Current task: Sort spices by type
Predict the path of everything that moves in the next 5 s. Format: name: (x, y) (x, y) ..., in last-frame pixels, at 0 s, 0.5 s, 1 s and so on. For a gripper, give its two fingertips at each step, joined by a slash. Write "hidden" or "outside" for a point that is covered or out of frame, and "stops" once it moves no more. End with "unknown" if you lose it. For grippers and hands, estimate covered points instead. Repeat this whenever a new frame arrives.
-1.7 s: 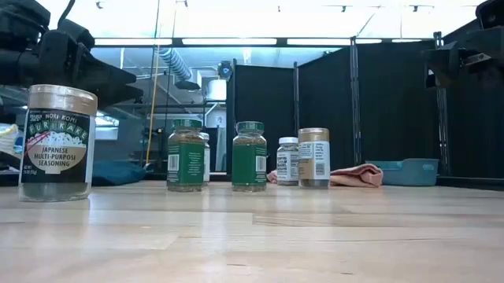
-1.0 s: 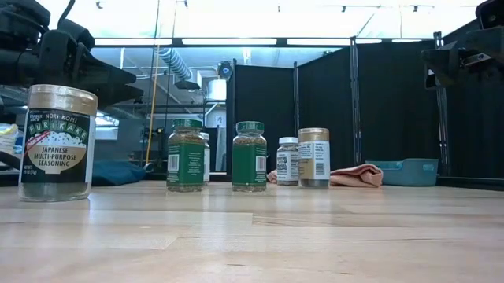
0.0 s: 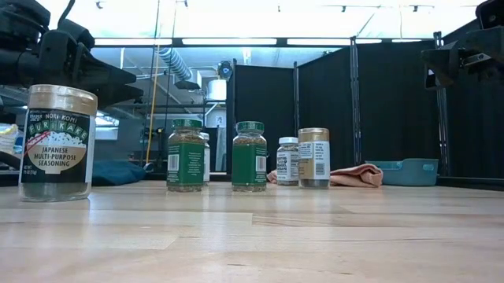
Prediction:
robot's left gripper: (142, 92)/(134, 79) (144, 72)/(135, 47) (141, 47)/(129, 13) (141, 48)/(129, 12) (137, 32)/outside (136, 30)/outside stops
robot's right gripper: (471, 31)/(424, 50) (471, 31)/(424, 50) (471, 31)/(424, 50) (463, 34)/(419, 53) (447, 40)/(411, 57) (435, 43)/(406, 58) (435, 43)/(405, 58) (434, 41)/(405, 57) (435, 41)/(405, 57) (435, 41)/(405, 57) (433, 23)/(405, 43)

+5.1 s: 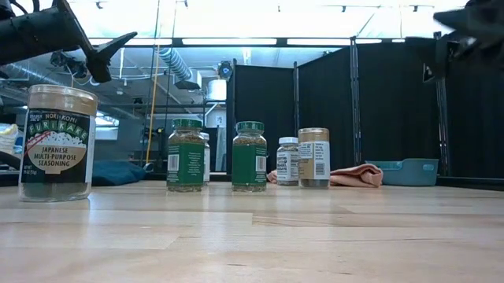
robot's left gripper: (137, 31)/outside outside outside outside outside (129, 55)/(114, 24) (94, 54)/(60, 19) (84, 80)/(46, 54) (84, 99)/(49, 79) (86, 107)/(51, 91) (90, 106)/(57, 91)
robot's right gripper: (437, 6)/(407, 34) outside outside outside outside outside outside outside outside stops

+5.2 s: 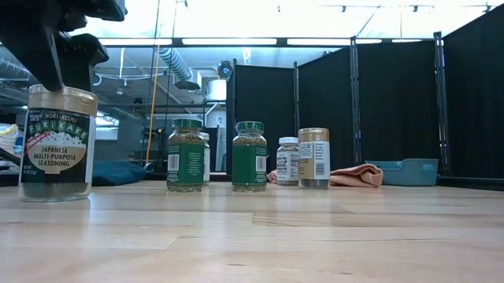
furikake seasoning jar with tan lid: (58, 143) (58, 143) (58, 143) (52, 142) (57, 105) (49, 35) hidden hidden hidden hidden hidden
robot's left gripper: (89, 106)/(57, 91) (88, 108)/(55, 93) (88, 126)/(50, 117) (83, 124)/(53, 113) (89, 96)/(62, 79) (92, 6)/outside outside outside outside outside outside

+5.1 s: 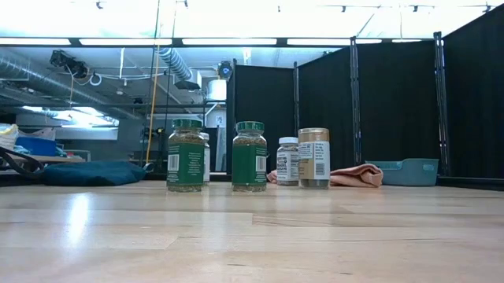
robot's right gripper: outside outside outside outside outside outside outside outside outside/(363, 3) (298, 22)/(310, 33) (262, 47)/(276, 59)

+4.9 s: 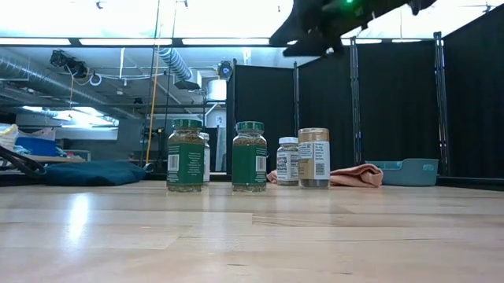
herb jar with green lid and label: (250, 156) (250, 156) (250, 156) (250, 156) (250, 156) (249, 156) (249, 156) (249, 156) (247, 136) (250, 103) (272, 76)
robot's right gripper: (267, 40)/(281, 52) (242, 66)/(258, 77) (234, 88)/(250, 98) (233, 106)/(249, 114) (231, 124)/(248, 131) (233, 128)/(249, 134) (236, 132)/(249, 136) (235, 129)/(249, 137) (232, 116)/(244, 127) (241, 71)/(252, 85) (267, 48)/(278, 60)

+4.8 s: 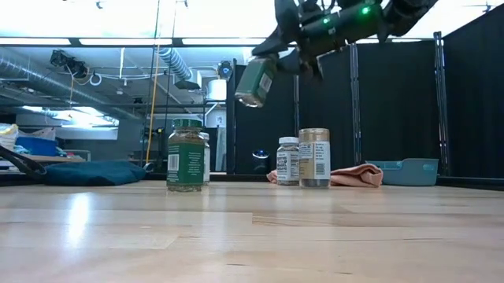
herb jar with green lid and label: (258, 77) (294, 75) (331, 93) (364, 107) (379, 117) (381, 138) (382, 147) (386, 149) (387, 152) (382, 154) (375, 155)
robot's right gripper: (254, 50)/(265, 64) (287, 54)/(299, 63) (322, 76)/(337, 79) (356, 94)/(374, 95) (371, 104)/(388, 104) (368, 129)/(385, 127) (370, 133)/(387, 131) (376, 137)/(393, 136) (375, 142)/(395, 140) (368, 143)/(388, 140) (357, 142)/(378, 140)

